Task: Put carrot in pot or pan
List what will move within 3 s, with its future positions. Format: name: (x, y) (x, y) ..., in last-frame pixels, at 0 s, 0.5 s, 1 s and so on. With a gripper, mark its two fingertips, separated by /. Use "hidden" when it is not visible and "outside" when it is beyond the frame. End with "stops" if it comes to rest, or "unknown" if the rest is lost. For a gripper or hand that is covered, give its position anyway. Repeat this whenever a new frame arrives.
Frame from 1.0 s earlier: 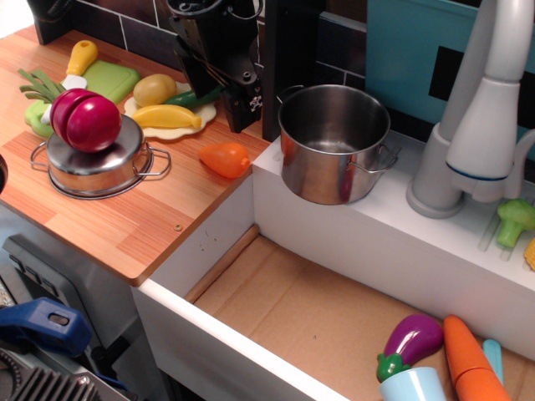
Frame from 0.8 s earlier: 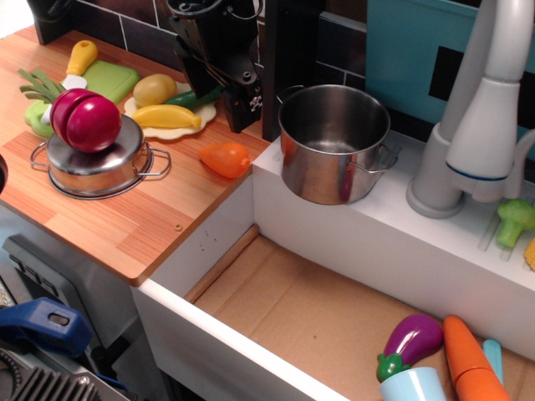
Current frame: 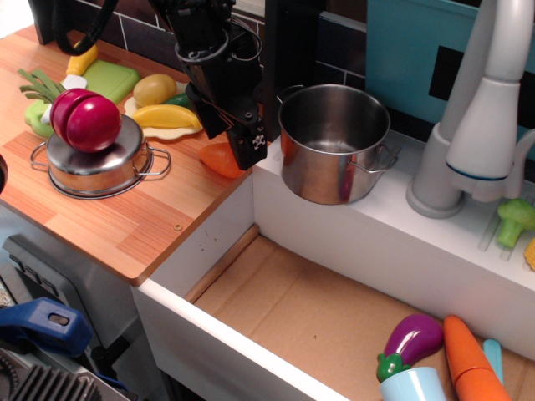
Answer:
small orange toy carrot: (226, 160) (228, 161) (230, 165) (233, 158) (215, 119) (240, 76) (286, 48)
black robot gripper: (215, 135)/(252, 165) (214, 148)/(249, 174) (216, 156)/(246, 182) (216, 158)/(240, 177) (193, 124)/(222, 142) (228, 85)/(253, 100) (276, 63)/(301, 76)

